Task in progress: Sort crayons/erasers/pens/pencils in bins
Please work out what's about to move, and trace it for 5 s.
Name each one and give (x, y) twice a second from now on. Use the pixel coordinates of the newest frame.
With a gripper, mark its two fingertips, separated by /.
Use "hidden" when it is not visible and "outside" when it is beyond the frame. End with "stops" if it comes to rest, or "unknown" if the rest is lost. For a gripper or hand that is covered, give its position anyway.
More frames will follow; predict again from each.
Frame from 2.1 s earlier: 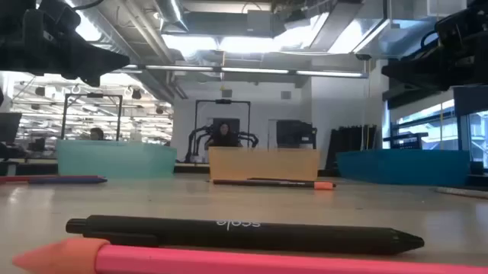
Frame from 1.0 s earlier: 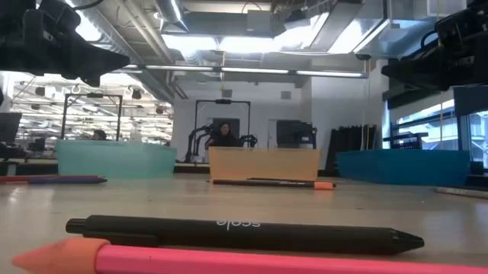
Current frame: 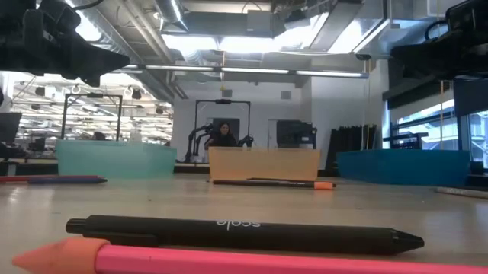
robot's left gripper: (127, 62)/(127, 62) (128, 56)/(128, 56) (130, 14)/(130, 14) (136, 34)/(136, 34) (76, 64)/(76, 64) (66, 61)/(66, 61) (69, 64)/(70, 60) (45, 107)/(49, 105) (40, 149)/(44, 150) (39, 164)/(43, 166) (40, 173)/(44, 176)
robot's right gripper: (392, 52)/(392, 52) (396, 49)/(396, 49) (395, 16)/(395, 16) (364, 10)/(364, 11) (352, 13)/(352, 14) (364, 3)/(364, 4) (369, 0)/(369, 1) (371, 2)/(370, 3) stops

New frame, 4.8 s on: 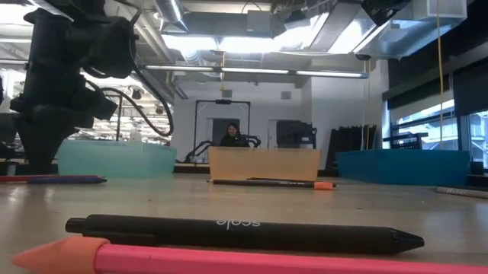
red pencil: (46, 178) (46, 178) (46, 178) (46, 178) (46, 178) (56, 168) (66, 141) (95, 92) (117, 98) (136, 107) (138, 130)
robot's left gripper: (37, 171)/(40, 174) (41, 174)/(44, 177) (36, 182)/(39, 185) (37, 184)/(37, 184) (38, 185)/(38, 185) (60, 169)/(60, 169) (83, 140)/(83, 140) (120, 93)/(120, 93) (142, 89)/(142, 89) (145, 106)/(145, 106) (140, 131)/(140, 131)
robot's right gripper: (372, 4)/(371, 4) (372, 4)/(371, 5) (372, 4)/(371, 5) (372, 4)/(371, 5) (372, 4)/(371, 5) (372, 4)/(371, 5) (372, 4)/(371, 5) (370, 6)/(370, 7) (353, 24)/(353, 24) stops

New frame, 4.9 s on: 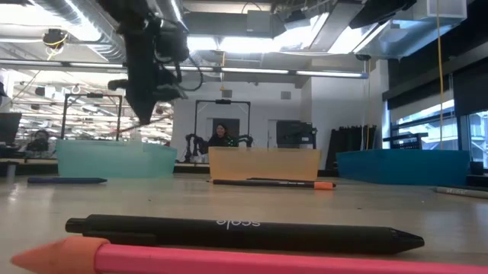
red pencil: (138, 126) (136, 143) hidden hidden hidden hidden hidden hidden hidden hidden hidden
robot's left gripper: (144, 125)/(144, 125) (138, 143)/(138, 143) (135, 152)/(135, 152) (133, 152)/(135, 153) (133, 153)/(137, 154) (150, 121)/(153, 122) (163, 76)/(164, 76) (160, 67)/(158, 67) (154, 72)/(151, 72) stops
robot's right gripper: (351, 26)/(351, 27) (351, 26)/(351, 27) (350, 25)/(350, 26) (350, 26)/(350, 26) (350, 26)/(350, 26) (343, 16)/(343, 16) (321, 63)/(321, 63) (300, 106)/(300, 106) (261, 130)/(266, 132) (256, 165)/(262, 165) (257, 183)/(261, 181)

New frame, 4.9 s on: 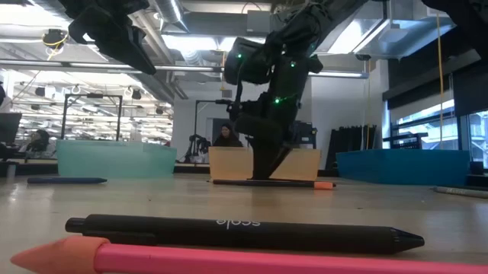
black pen: (291, 182) (291, 182) (291, 182) (291, 180) (296, 170) (283, 141) (278, 124) (276, 139) hidden hidden hidden
robot's right gripper: (257, 182)/(262, 181) (257, 183)/(261, 182) (259, 183)/(261, 183) (259, 183)/(261, 183) (262, 171)/(264, 171) (249, 137)/(251, 137) (241, 107)/(242, 107) (247, 132)/(248, 131) (249, 147)/(250, 147) (250, 148)/(252, 147) (263, 111)/(264, 111)

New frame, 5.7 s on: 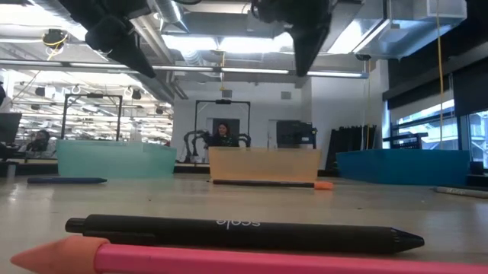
gray crayon: (464, 192) (464, 192) (464, 192) (464, 192) (464, 192) (464, 192) (464, 192) (464, 192) (463, 192) (463, 193) (438, 180)
robot's left gripper: (154, 76)/(153, 77) (153, 76)/(152, 77) (153, 76)/(152, 76) (163, 61)/(160, 60) (168, 52)/(164, 50) stops
robot's right gripper: (303, 75)/(305, 75) (320, 57)/(323, 57) (370, 55)/(376, 56) (414, 119)/(422, 117) (438, 169)/(447, 166) (448, 190)/(457, 187) (442, 189)/(451, 187) (442, 194)/(450, 192) (445, 201)/(453, 199) (444, 200)/(448, 200) (411, 178)/(414, 178)

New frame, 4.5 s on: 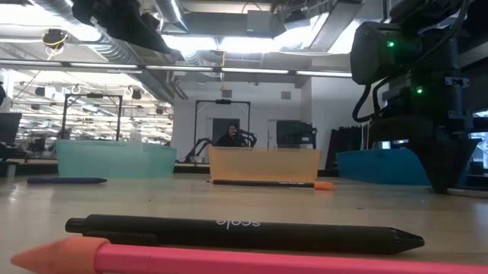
gray crayon: (463, 193) (438, 180) (397, 139) (372, 115) (369, 114) hidden hidden hidden hidden hidden hidden
robot's left gripper: (168, 52)/(164, 51) (168, 52)/(164, 51) (168, 52)/(164, 51) (168, 52)/(165, 50) (175, 45)/(172, 44) (174, 45)/(172, 44) (174, 45)/(172, 44) (174, 46)/(172, 44) (173, 47)/(171, 46) (158, 69)/(157, 68) (134, 85)/(132, 83)
robot's right gripper: (444, 200)/(448, 200) (411, 178)/(414, 178) (374, 141)/(377, 140) (353, 107)/(356, 106) (363, 119)/(366, 117) (370, 154)/(372, 153) (374, 160)/(377, 159) (371, 161)/(375, 159) (366, 158)/(373, 156) (336, 120)/(341, 119) (312, 97)/(311, 98)

